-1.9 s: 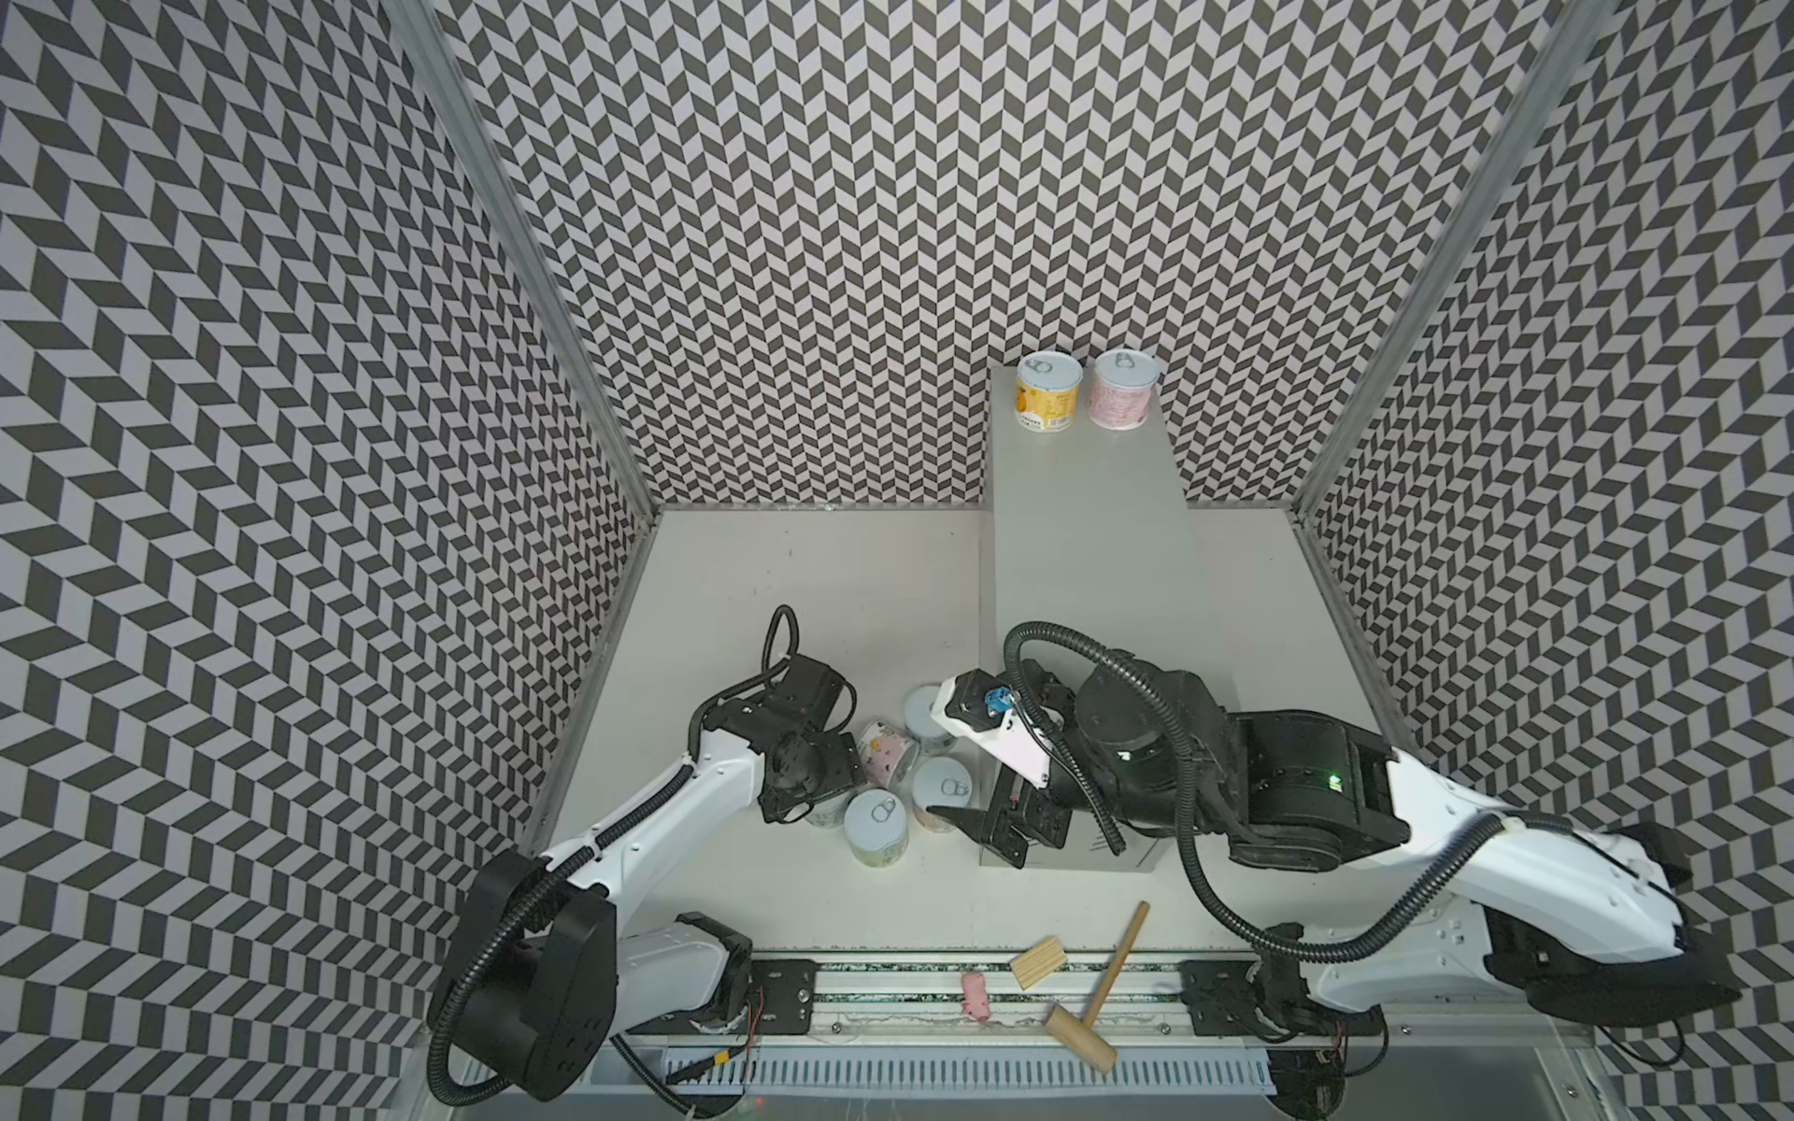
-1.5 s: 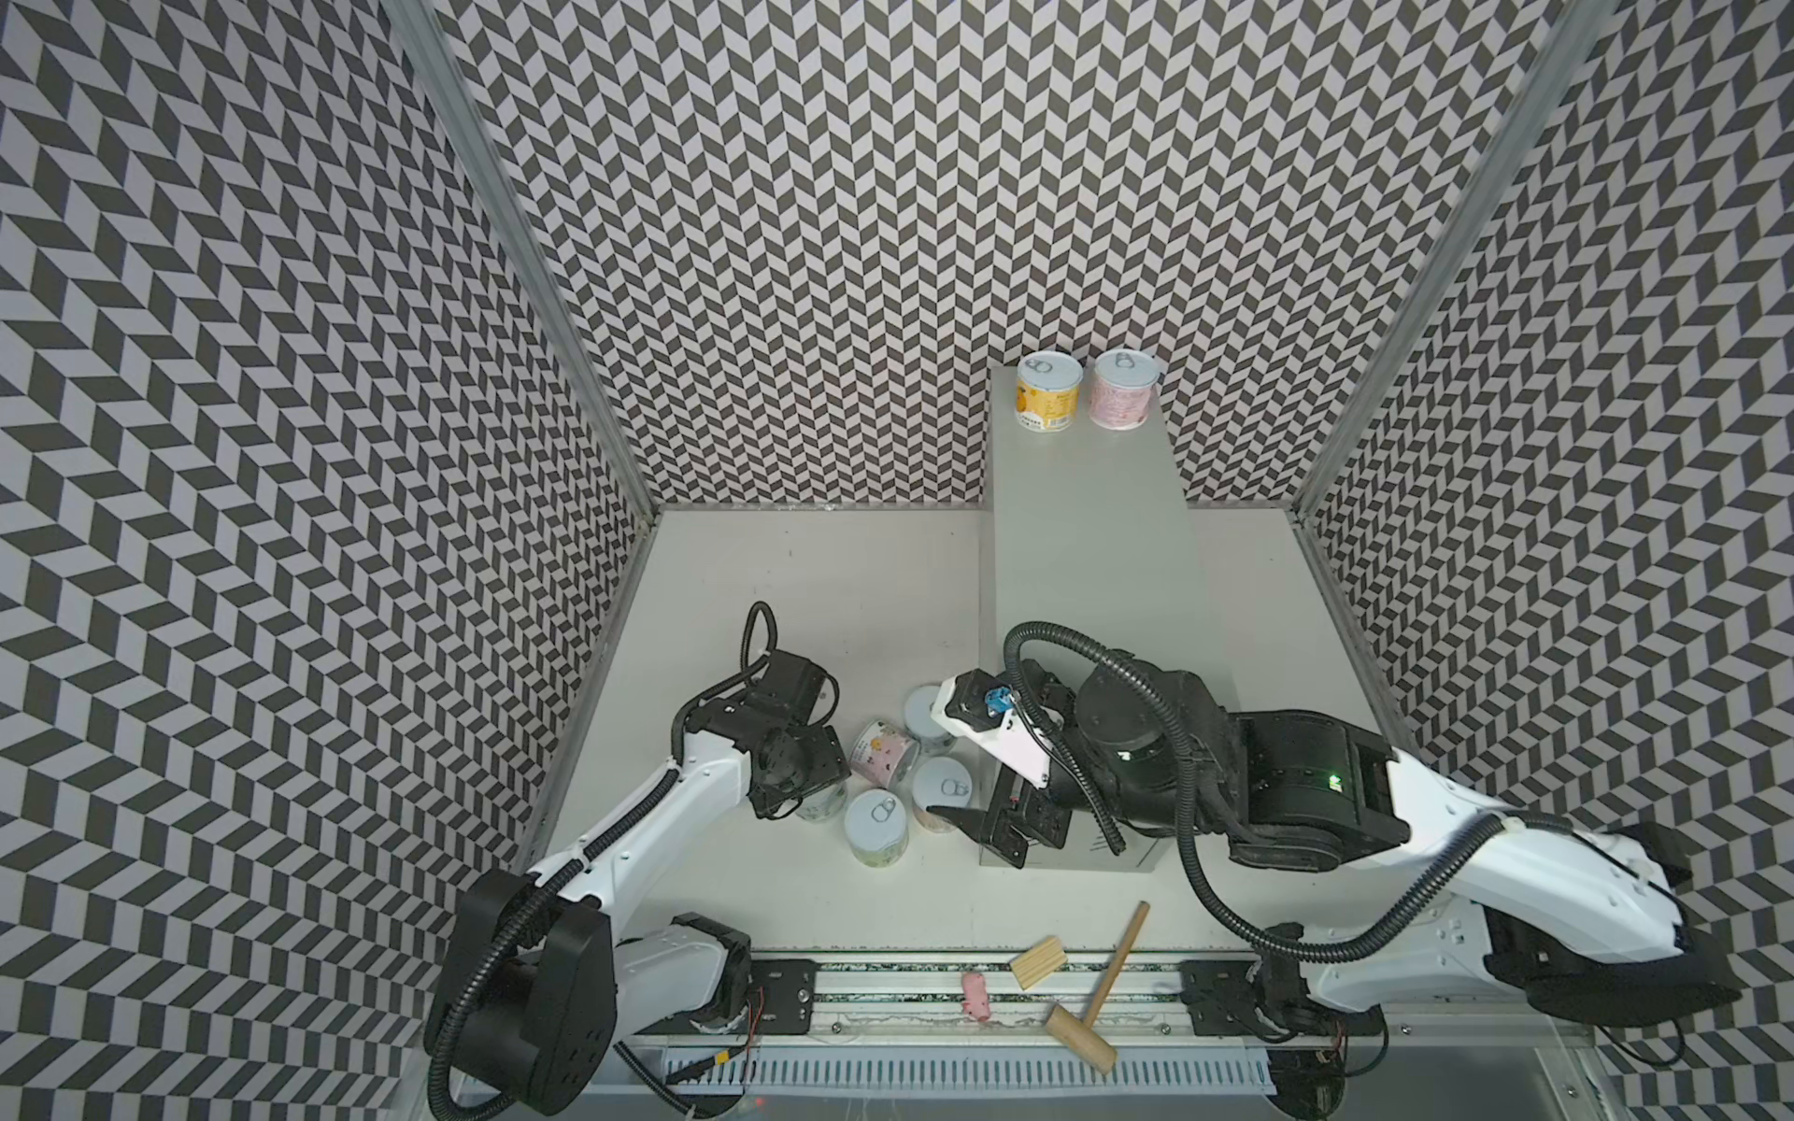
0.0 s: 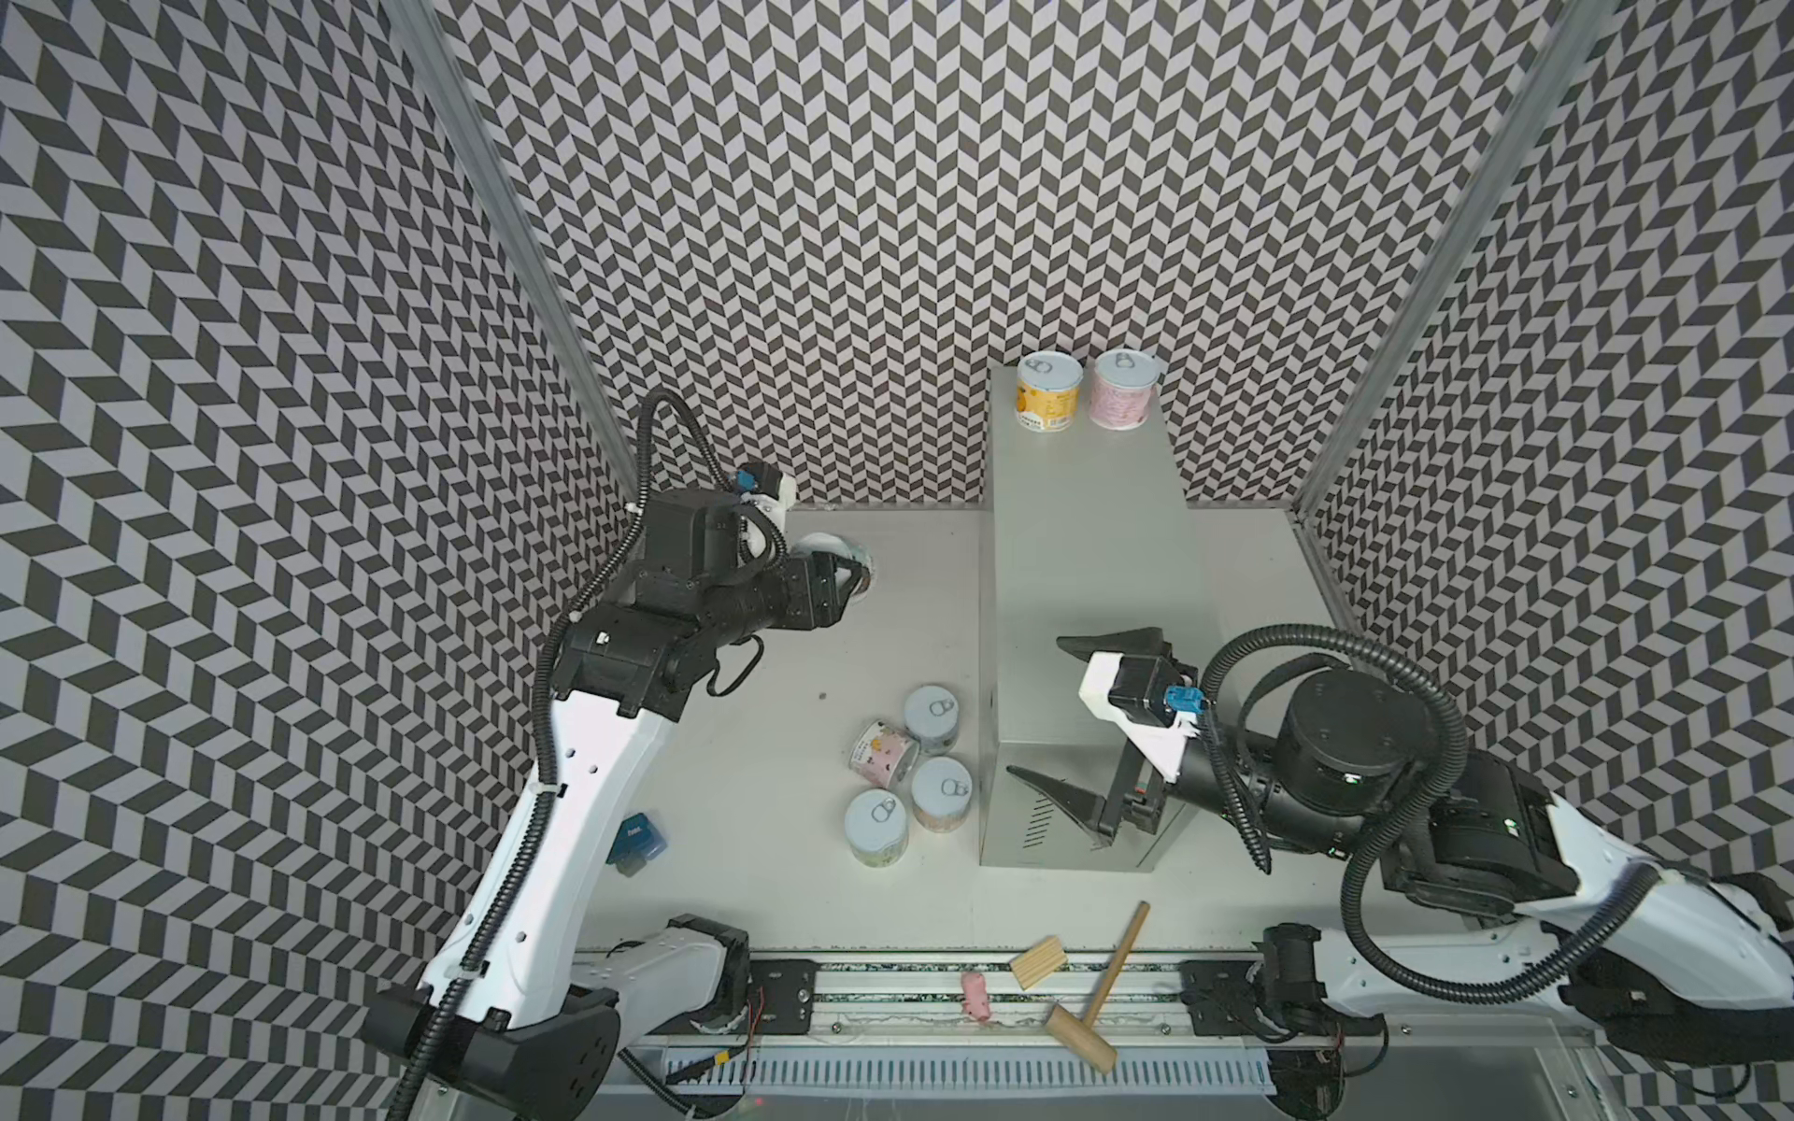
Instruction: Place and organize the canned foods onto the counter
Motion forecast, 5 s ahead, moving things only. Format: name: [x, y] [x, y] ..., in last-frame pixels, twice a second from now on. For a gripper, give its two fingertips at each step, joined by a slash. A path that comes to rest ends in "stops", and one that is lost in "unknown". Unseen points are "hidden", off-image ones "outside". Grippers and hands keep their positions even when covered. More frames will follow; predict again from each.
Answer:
light blue labeled can: [830, 566] [890, 540] [945, 566] [1060, 603] [1132, 622] [1132, 625] [1138, 611] [1143, 581] [1150, 530] [1155, 498] [1141, 478]
robot's left gripper: [801, 569]/[856, 570] [853, 525]/[902, 545] [909, 552]/[951, 589] [922, 574]/[965, 615] [936, 594]/[977, 641] [936, 592]/[978, 641] [940, 582]/[983, 633] [953, 569]/[1001, 640] [986, 558]/[1034, 635] [974, 532]/[1034, 600] [949, 545]/[1017, 604]
robot's right gripper: [1013, 763]/[1056, 647] [991, 730]/[1047, 623] [954, 717]/[1009, 614] [956, 667]/[1025, 575] [935, 659]/[998, 572] [939, 651]/[989, 581] [950, 644]/[998, 578] [985, 622]/[1034, 566] [1058, 630]/[1110, 583] [1100, 644]/[1155, 608] [1101, 655]/[1161, 619]

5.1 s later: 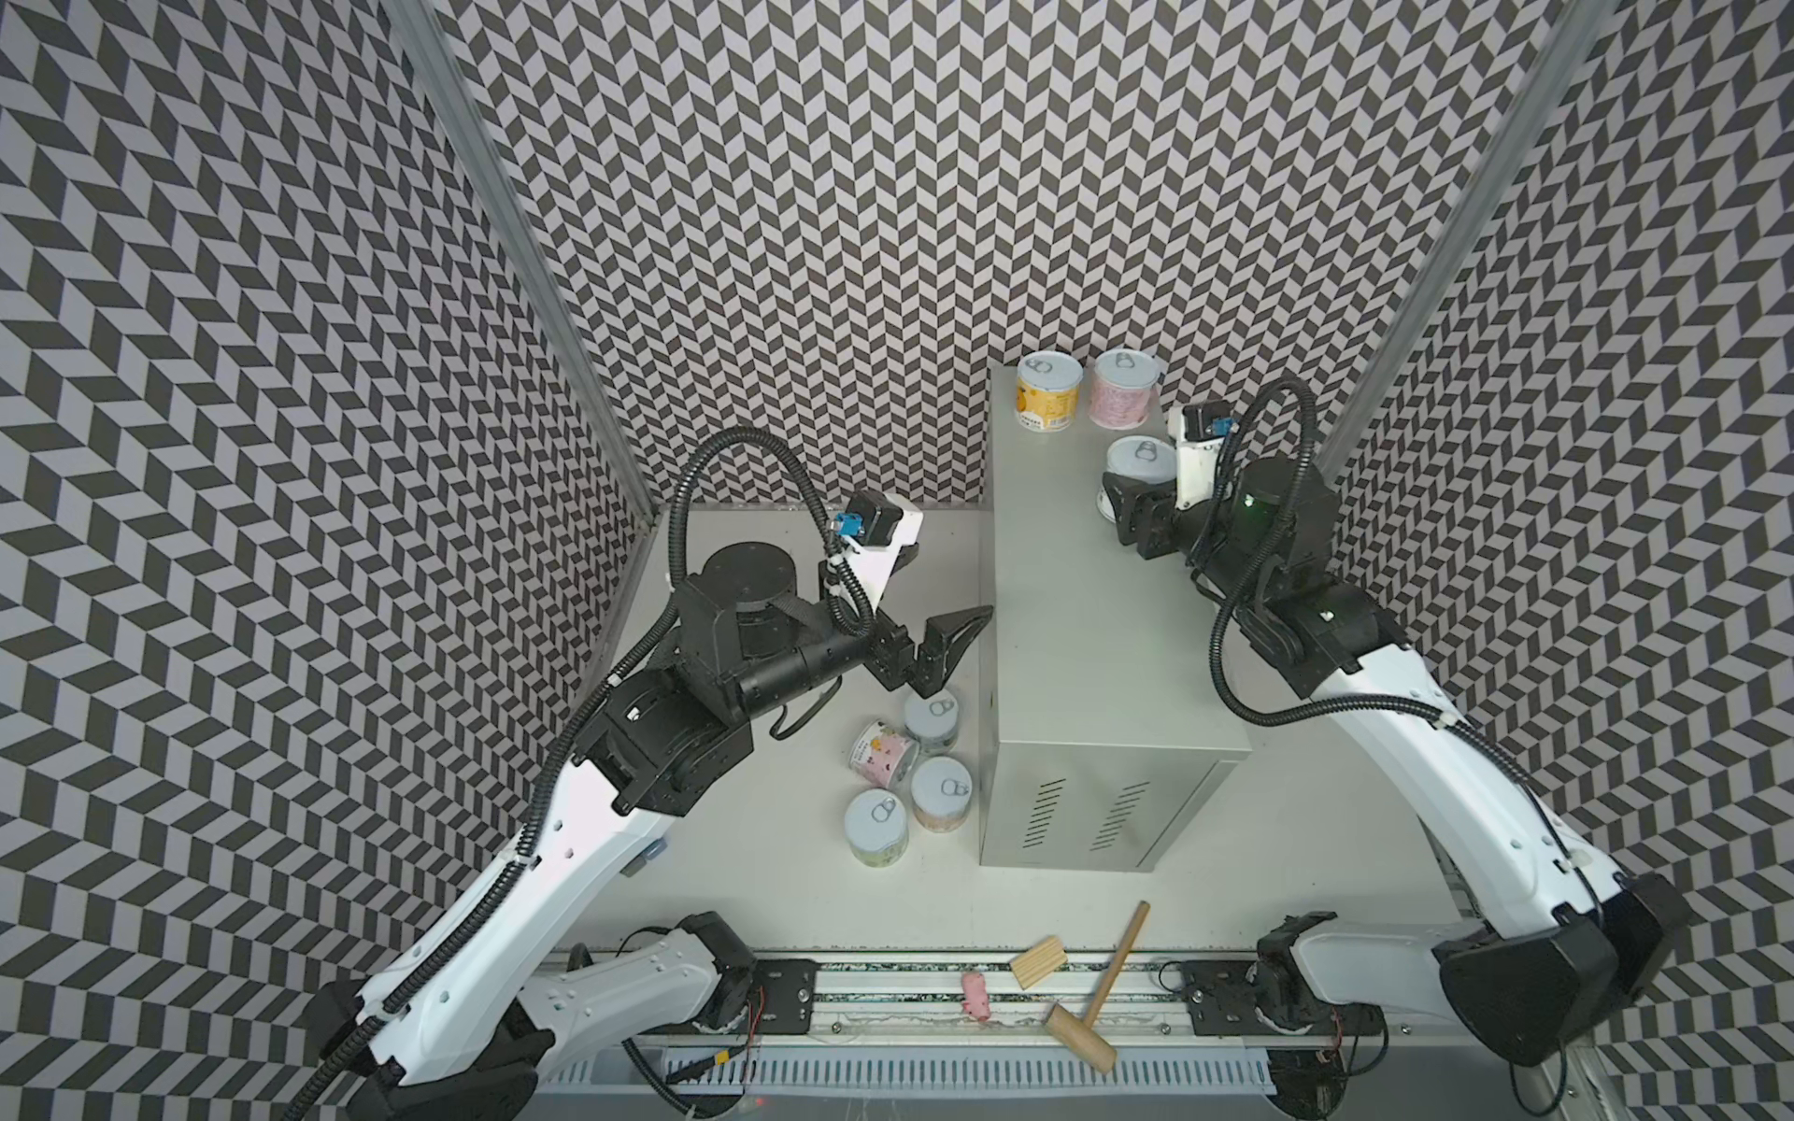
robot's right gripper: [1097, 651]/[1163, 612] [1089, 640]/[1160, 601] [1109, 577]/[1170, 555] [1113, 482]/[1169, 466] [1106, 457]/[1163, 439] [1103, 481]/[1172, 460] [1115, 478]/[1175, 460] [1115, 466]/[1171, 449] [1111, 458]/[1164, 442] stops

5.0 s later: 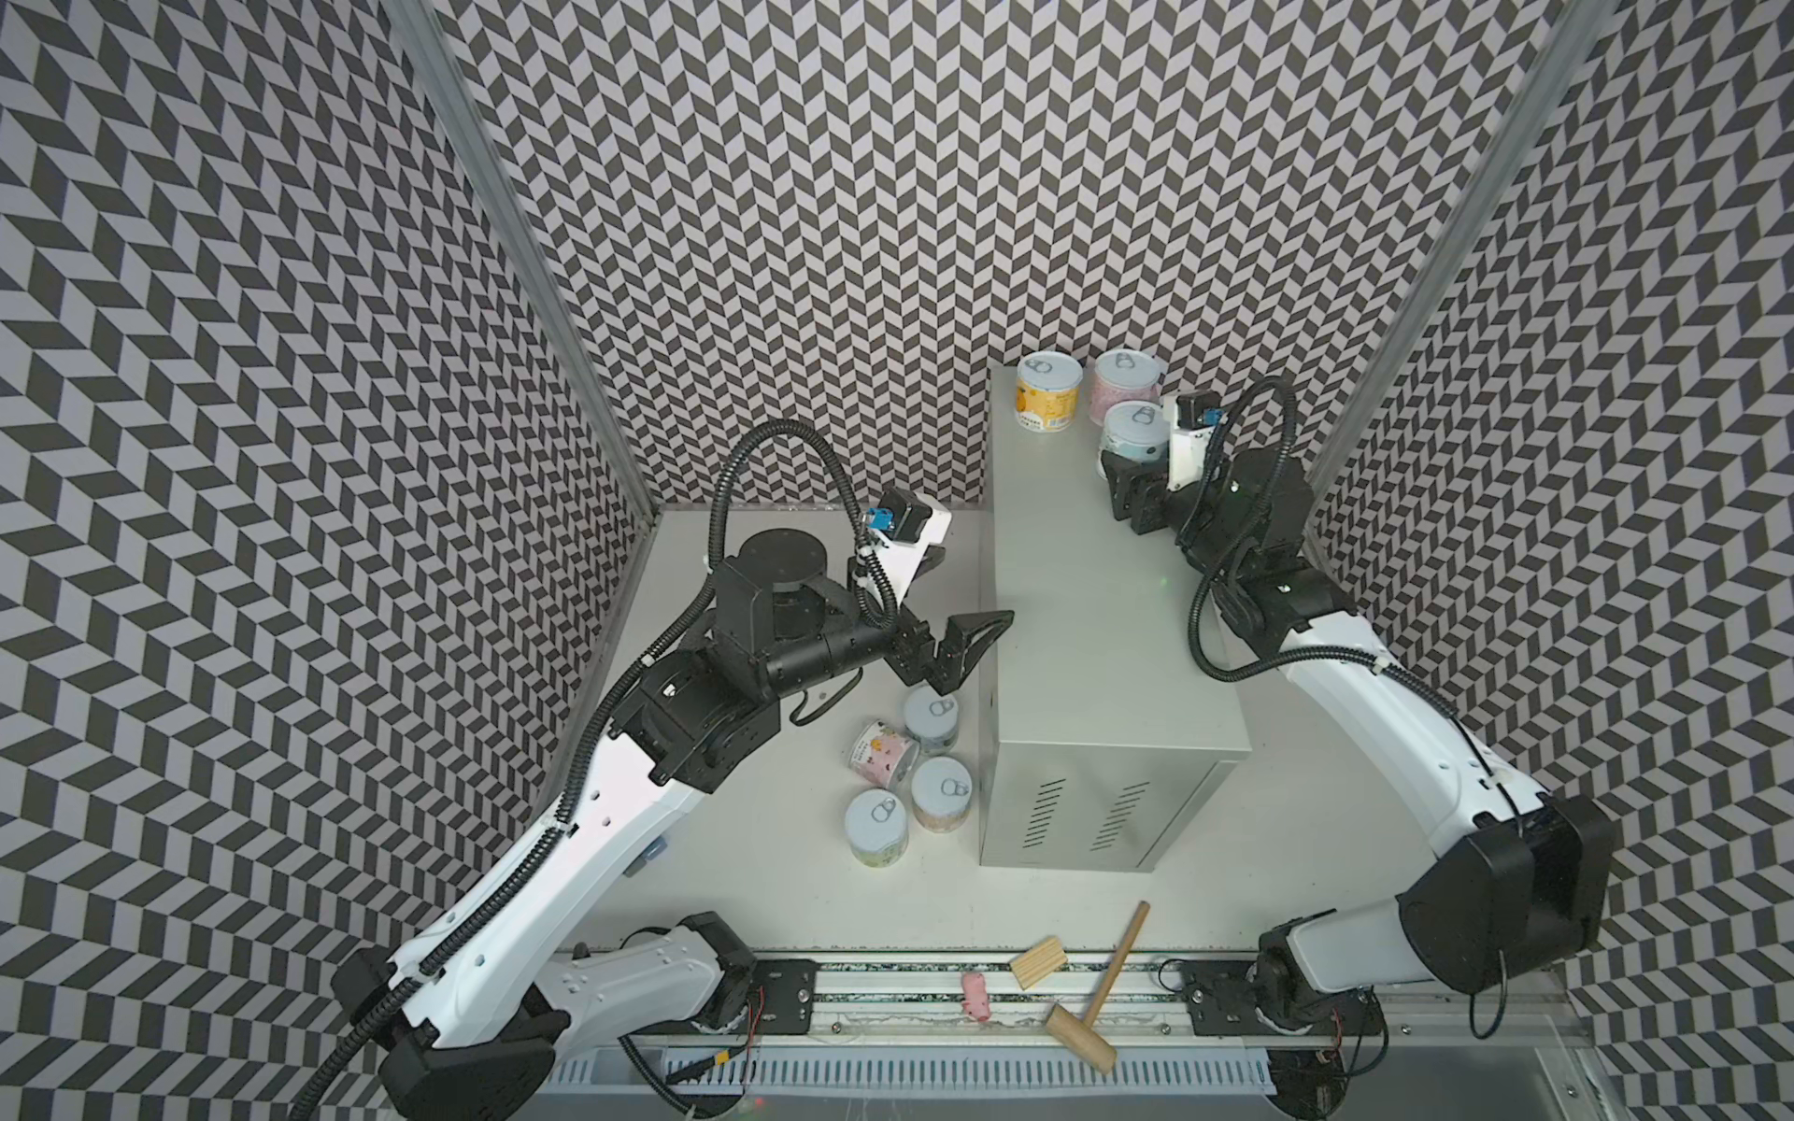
robot's left gripper: [947, 555]/[1012, 617] [947, 555]/[1012, 616] [947, 555]/[1012, 617] [949, 556]/[1014, 617] [946, 553]/[1013, 609] [875, 555]/[955, 580] [807, 640]/[882, 636] [808, 726]/[878, 710] [838, 744]/[908, 744] stops
robot's right gripper: [1106, 451]/[1159, 435] [1106, 451]/[1161, 435] [1099, 454]/[1163, 433] [1137, 458]/[1214, 436] [1247, 468]/[1336, 470] [1218, 501]/[1297, 491] [1049, 583]/[1110, 527] [950, 706]/[1002, 617] [971, 700]/[1026, 610] [975, 697]/[1031, 607] [984, 694]/[1041, 605]

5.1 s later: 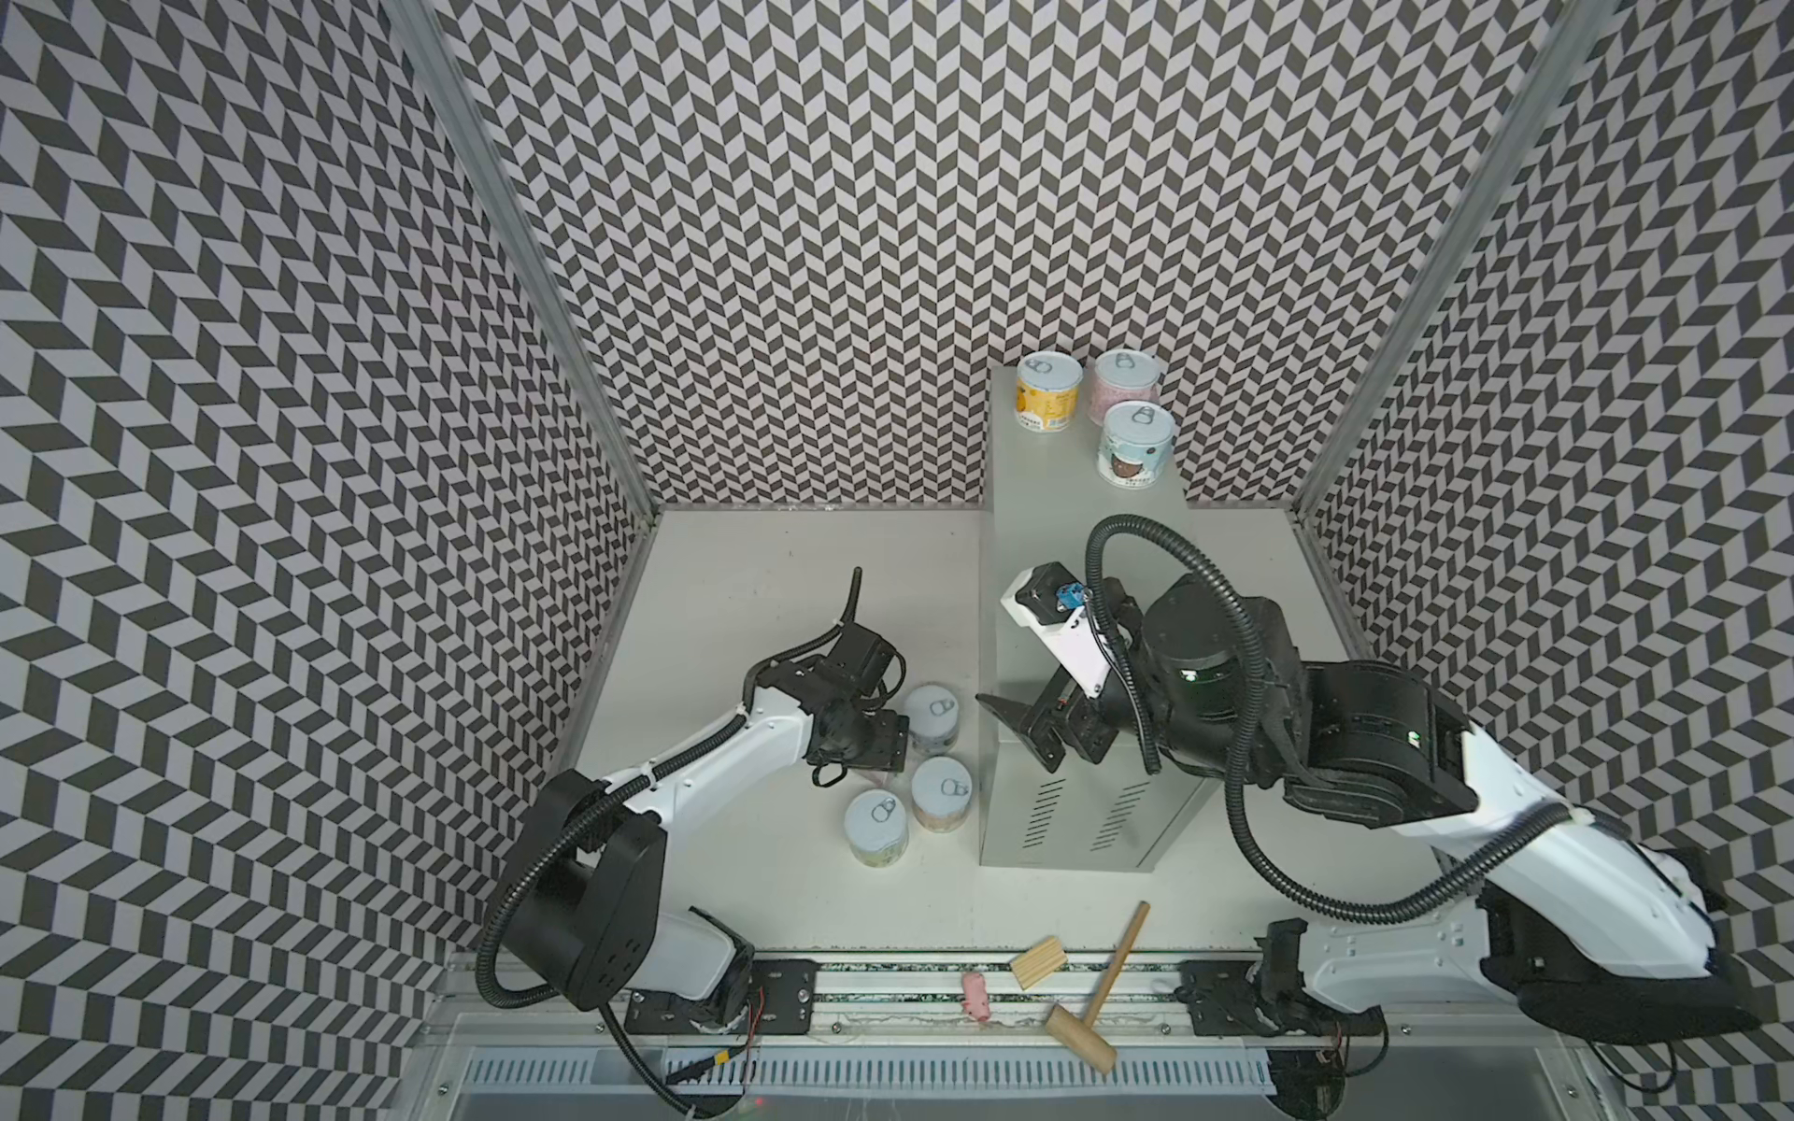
pink can with fruit picture: [877, 748] [849, 724] hidden [827, 560] [881, 538] [950, 556] [999, 611] [1016, 634] [1023, 638] [1030, 641] [1043, 638]
robot's left gripper: [847, 749]/[901, 753] [834, 734]/[876, 731] [802, 698]/[844, 688] [798, 598]/[841, 593] [844, 547]/[881, 555] [919, 559]/[933, 582] [965, 607]/[970, 633] [982, 626]/[981, 653] [987, 631]/[984, 658] [992, 620]/[988, 651] [1006, 617]/[1004, 643]
robot's right gripper: [984, 693]/[1041, 605] [985, 690]/[1044, 602] [997, 683]/[1059, 599] [1007, 681]/[1071, 598] [1027, 685]/[1091, 594] [1009, 676]/[1076, 584] [1000, 683]/[1068, 582] [983, 684]/[1050, 578] [981, 682]/[1040, 586] [999, 679]/[1051, 595] [1005, 663]/[1058, 587]

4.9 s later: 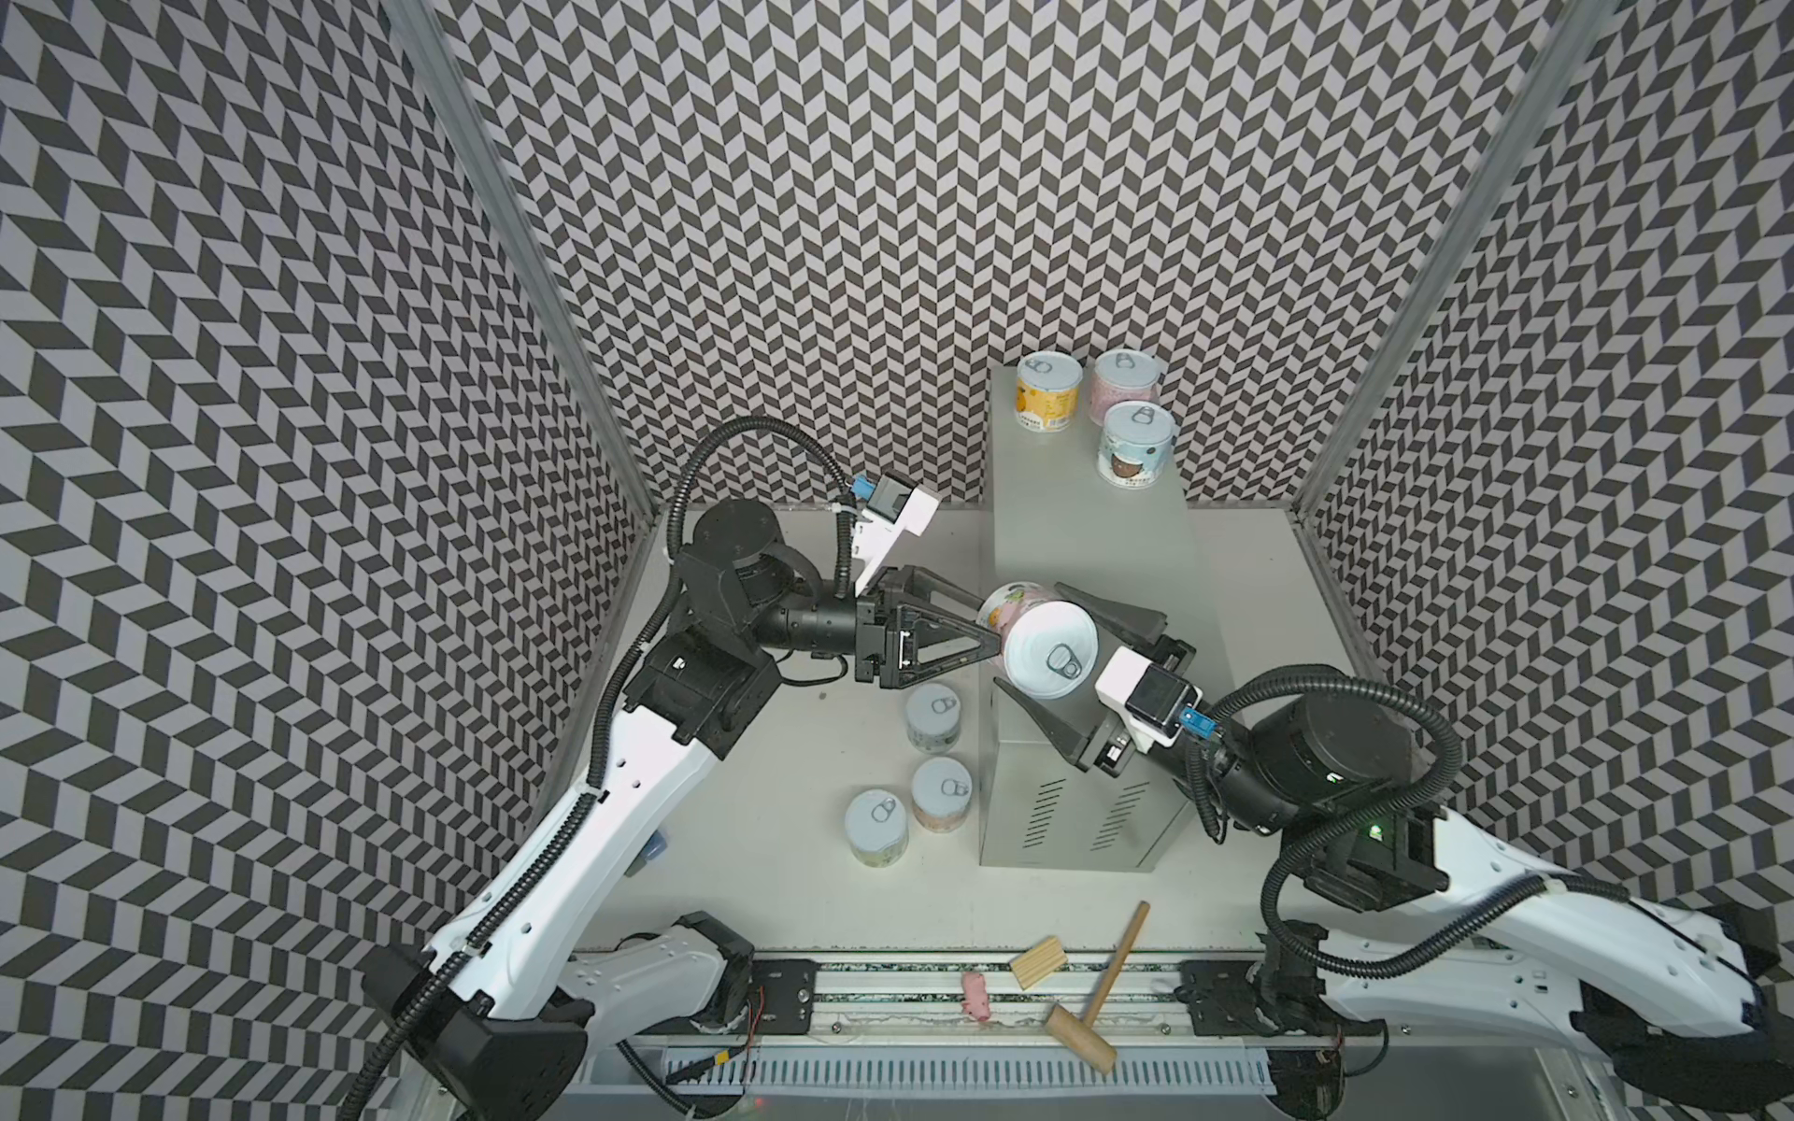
pink can with fruit picture: [1040, 639] [1054, 635] [1073, 633] [1095, 633] [1102, 626] [1091, 619] [1083, 612] [1086, 604] [1088, 598] [1087, 586] [1082, 544]
robot's left gripper: [1002, 619]/[1000, 645] [1017, 617]/[1018, 640] [1032, 622]/[1032, 649] [1037, 622]/[1039, 658] [1018, 584]/[1051, 619] [975, 559]/[1027, 610] [997, 570]/[1060, 627] [1042, 584]/[1107, 642] [1052, 578]/[1114, 629] [1066, 569]/[1118, 612] [1069, 530]/[1121, 566]
robot's right gripper: [1003, 668]/[1055, 590] [1015, 652]/[1069, 582] [1043, 643]/[1099, 580] [1059, 638]/[1117, 579] [1055, 615]/[1115, 561] [1044, 599]/[1103, 558] [1055, 581]/[1138, 527] [1185, 623]/[1274, 578] [1171, 648]/[1256, 603] [1173, 657]/[1256, 610] [1177, 669]/[1259, 622]

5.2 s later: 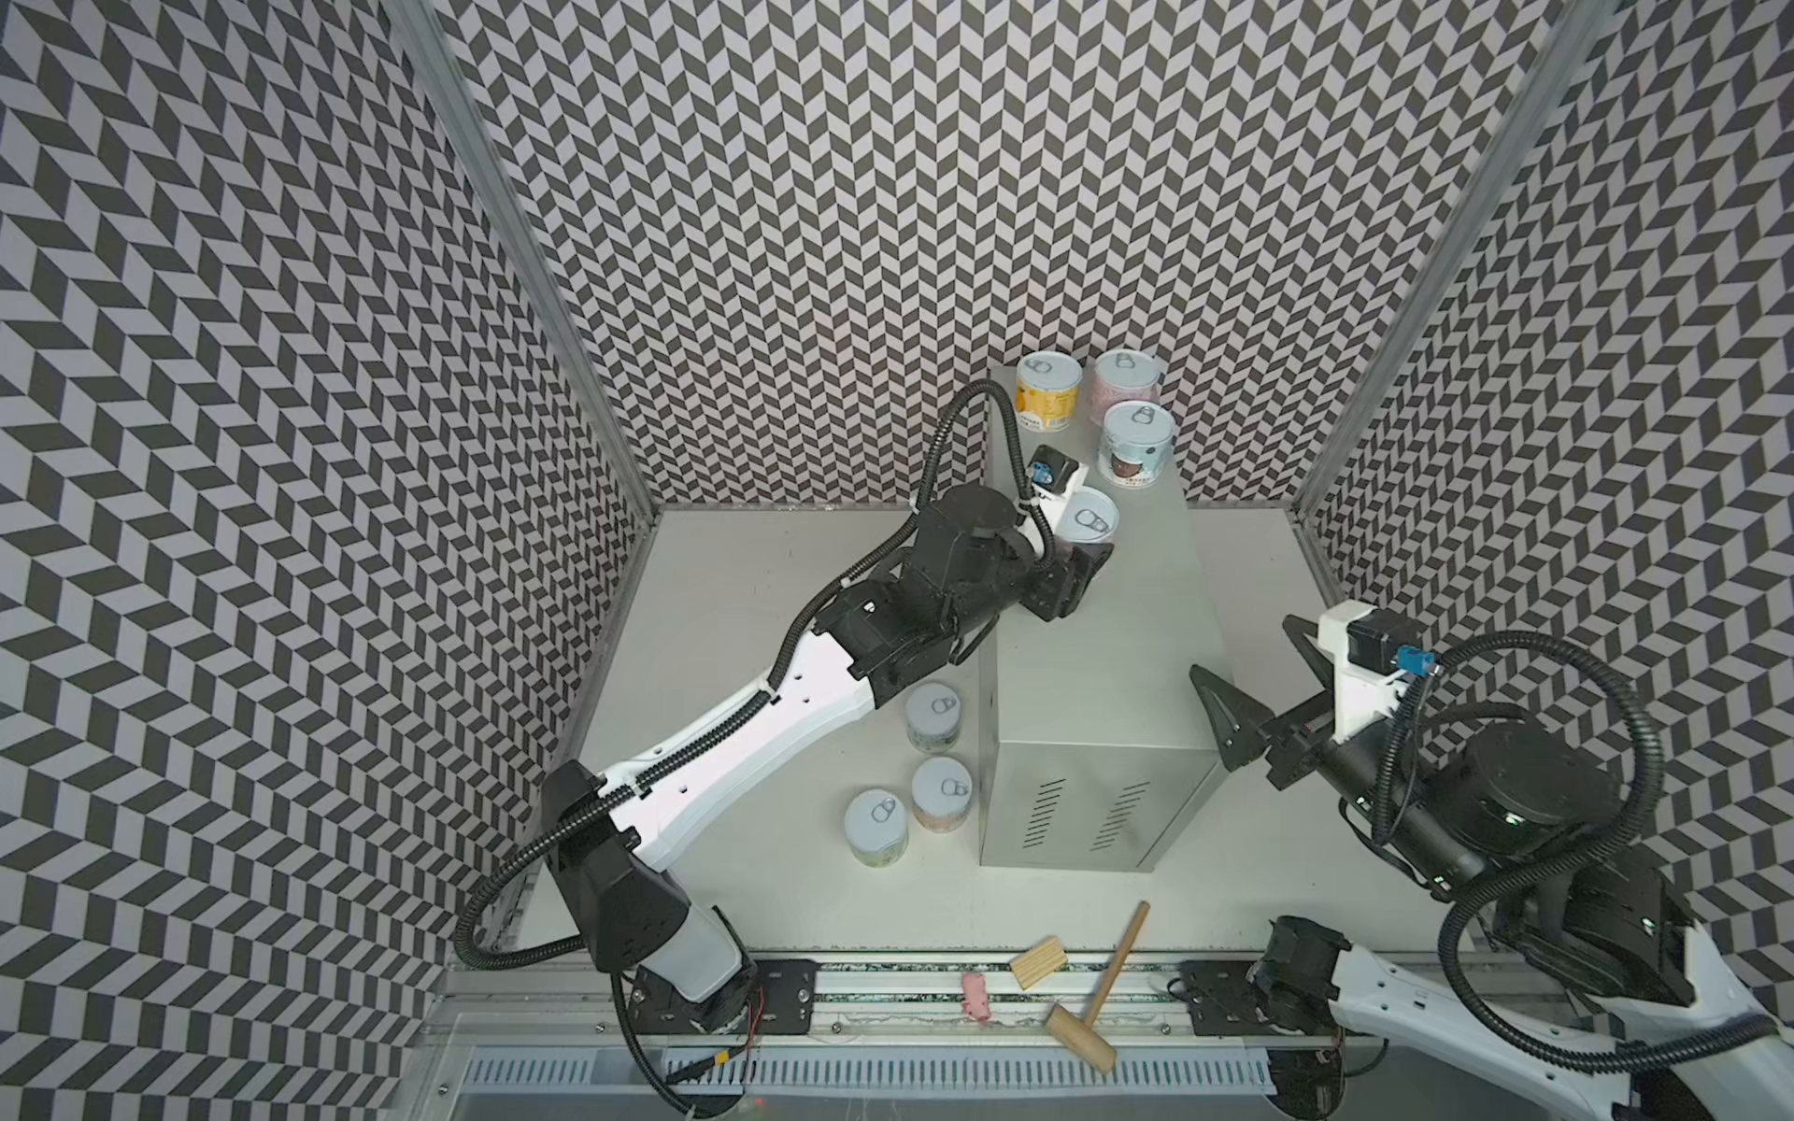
pink can with fruit picture: [1079, 527] [1054, 485] [1051, 457] [1057, 449] [1061, 446] stops
robot's left gripper: [1050, 511]/[1101, 543] [1025, 473]/[1073, 504] [1023, 445]/[1068, 474] [1034, 437]/[1078, 466] [1032, 441]/[1083, 475] [1027, 445]/[1075, 477] [1026, 442]/[1073, 473] stops
robot's right gripper: [1192, 665]/[1277, 620] [1200, 658]/[1287, 615] [1169, 647]/[1256, 603] [1155, 647]/[1241, 603] [1168, 648]/[1254, 605] stops

